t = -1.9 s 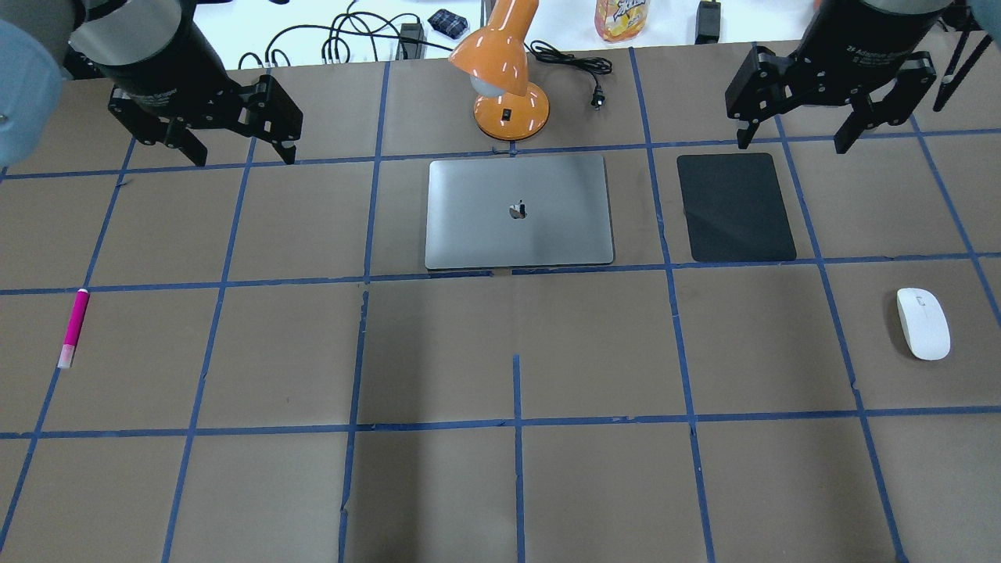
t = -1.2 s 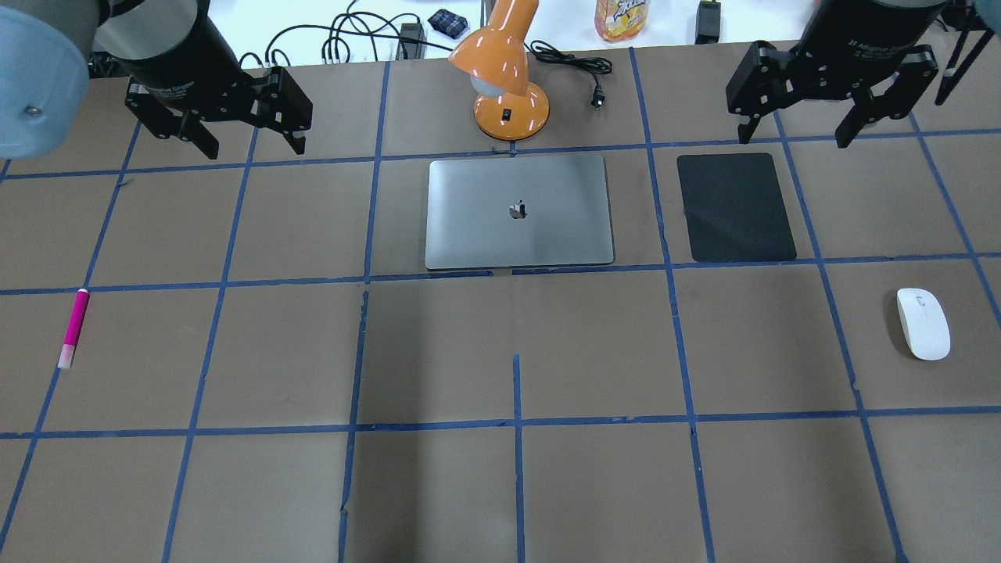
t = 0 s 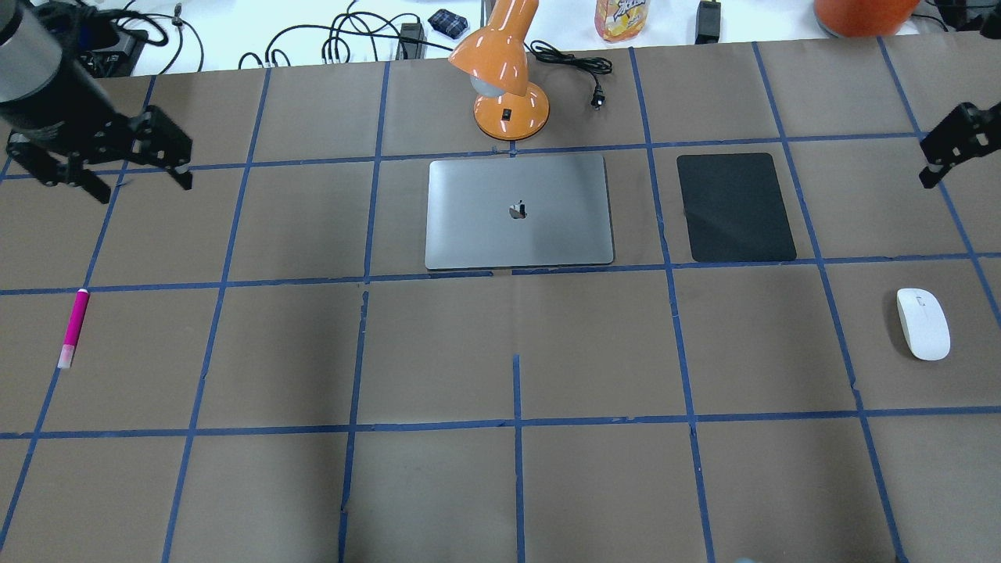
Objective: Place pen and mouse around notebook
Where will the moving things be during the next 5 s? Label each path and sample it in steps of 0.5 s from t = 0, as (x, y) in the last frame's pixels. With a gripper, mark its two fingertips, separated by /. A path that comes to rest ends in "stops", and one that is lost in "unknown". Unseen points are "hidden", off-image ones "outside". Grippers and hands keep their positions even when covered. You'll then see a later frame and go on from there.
pink pen: (73, 328) (73, 328) (73, 328) (73, 328) (73, 328) (72, 328) (66, 327) (65, 324) (99, 319) (186, 317) (325, 337)
white computer mouse: (923, 324) (923, 324) (923, 324) (923, 324) (923, 324) (932, 295) (870, 235) (794, 184) (737, 196) stops
robot's left gripper: (114, 198)/(190, 186) (9, 304)/(71, 289) (35, 348)/(87, 330) (44, 354)/(88, 340) (44, 351)/(89, 338) (48, 348)/(83, 338) (64, 348)/(74, 345) (62, 338)/(73, 335) (101, 338)/(112, 333) (198, 334)/(208, 325) (374, 356)/(381, 345)
robot's right gripper: (927, 181)/outside (941, 277)/outside (908, 308)/(968, 307) (899, 316)/(955, 316) (898, 324)/(944, 324) (907, 307)/(946, 306) (843, 214)/(882, 210) (750, 179)/(784, 173) (716, 198)/(749, 194) (716, 198)/(750, 195) (720, 202)/(754, 201)

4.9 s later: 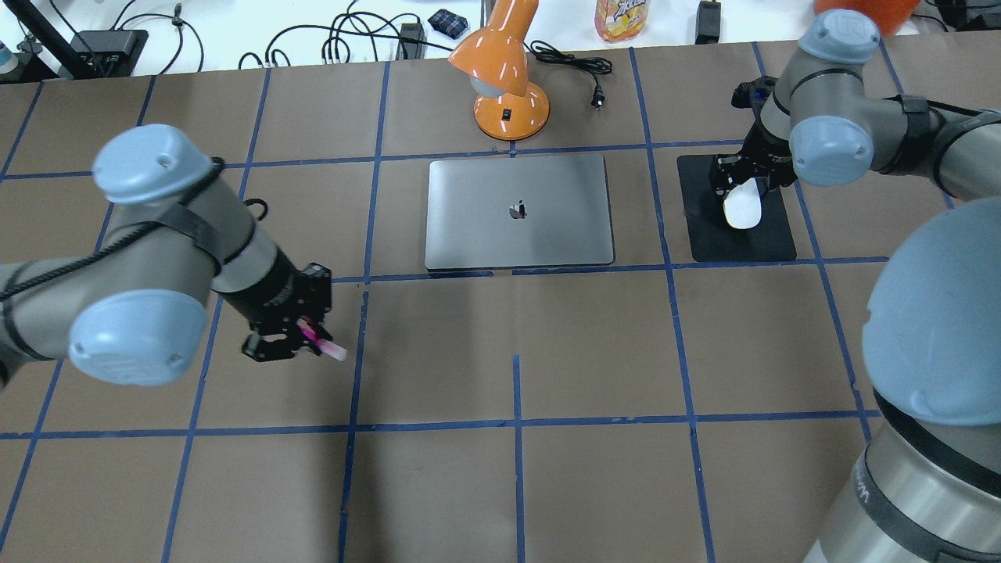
pink pen: (310, 336) (394, 339) (452, 335) (463, 326) (469, 331) (481, 327) (498, 328) stops
robot's left gripper: (344, 353)/(351, 343) (446, 357)/(449, 346) (472, 345)/(473, 335) (483, 332)/(484, 322) (488, 339)/(489, 329) (499, 334)/(499, 324) (521, 333)/(521, 323) (523, 342)/(523, 331) (524, 352)/(524, 323) (496, 319)/(504, 287) (401, 274)/(435, 234)
robot's right gripper: (720, 201)/(754, 199) (720, 201)/(765, 199) (734, 190)/(794, 190) (720, 175)/(794, 175) (715, 176)/(799, 178) (705, 140)/(793, 143) (706, 98)/(793, 101) (717, 83)/(804, 88) stops

